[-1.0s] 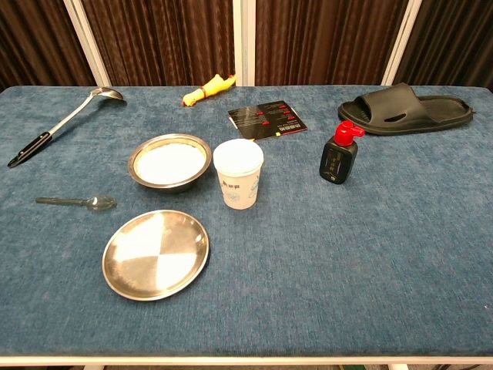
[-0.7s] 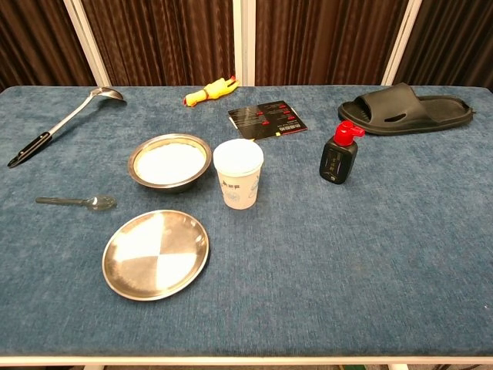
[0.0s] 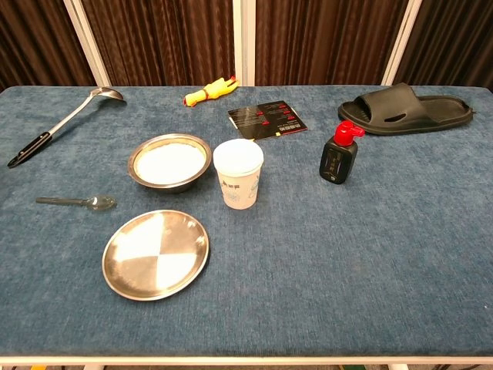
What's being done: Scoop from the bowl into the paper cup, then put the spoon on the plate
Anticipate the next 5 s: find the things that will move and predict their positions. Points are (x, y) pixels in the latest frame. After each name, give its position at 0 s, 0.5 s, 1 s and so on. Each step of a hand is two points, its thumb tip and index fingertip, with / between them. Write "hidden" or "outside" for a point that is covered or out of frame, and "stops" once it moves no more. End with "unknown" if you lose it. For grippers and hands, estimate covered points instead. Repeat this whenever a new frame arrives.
clear plastic spoon: (82, 203) (82, 203) (82, 203) (82, 203) (82, 203) (78, 195) (96, 140) (133, 134) (146, 146) (152, 155) (149, 151)
five-fingered robot hand: outside (41, 180)/(52, 164) (54, 205)/(62, 190) (59, 205)/(65, 195) (61, 204)/(65, 197) (58, 195)/(61, 189) (72, 137)/(77, 130) (112, 121)/(117, 115) (125, 131)/(131, 125) (133, 144)/(138, 139) (127, 147)/(130, 141)

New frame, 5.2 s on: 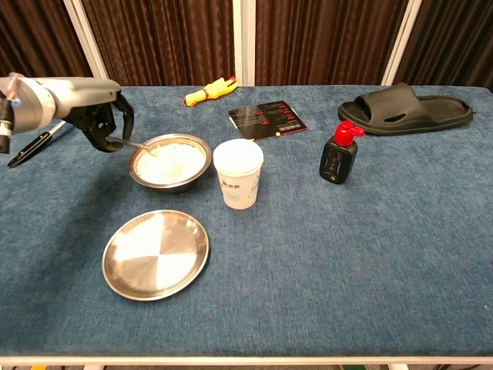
clear plastic spoon: (147, 148) (154, 132) (184, 115) (217, 125) (217, 128) (216, 125) (215, 124) (204, 116) (169, 150) (151, 231) (158, 244)
five-fingered robot hand: (122, 146)/(126, 140) (130, 130)/(133, 125) (158, 109)/(162, 104) (190, 113)/(194, 107) (193, 107)/(199, 101) (193, 103)/(200, 97) (194, 103)/(201, 96) (181, 99)/(187, 92) (143, 137)/(149, 131) (130, 213)/(138, 208) (119, 230)/(149, 194)

